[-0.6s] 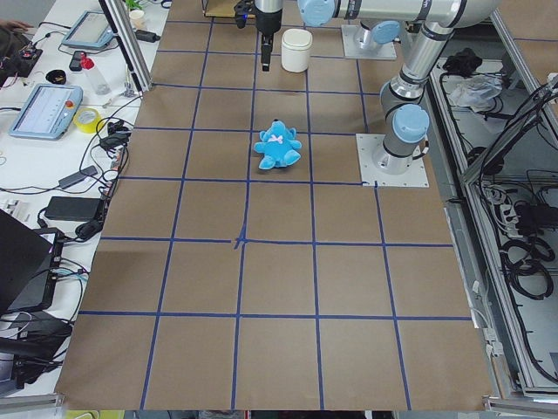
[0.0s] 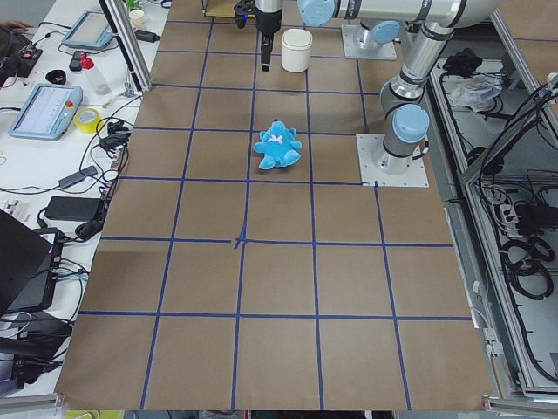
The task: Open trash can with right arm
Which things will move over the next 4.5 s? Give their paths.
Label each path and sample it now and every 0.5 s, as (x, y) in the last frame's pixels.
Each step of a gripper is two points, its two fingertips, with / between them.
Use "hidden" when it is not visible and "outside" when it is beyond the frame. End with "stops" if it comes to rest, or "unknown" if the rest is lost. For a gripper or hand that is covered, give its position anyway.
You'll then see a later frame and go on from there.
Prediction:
right gripper: outside outside (292, 8)/(294, 8) (296, 28)/(298, 28) (295, 36)/(297, 36) outside outside outside outside outside

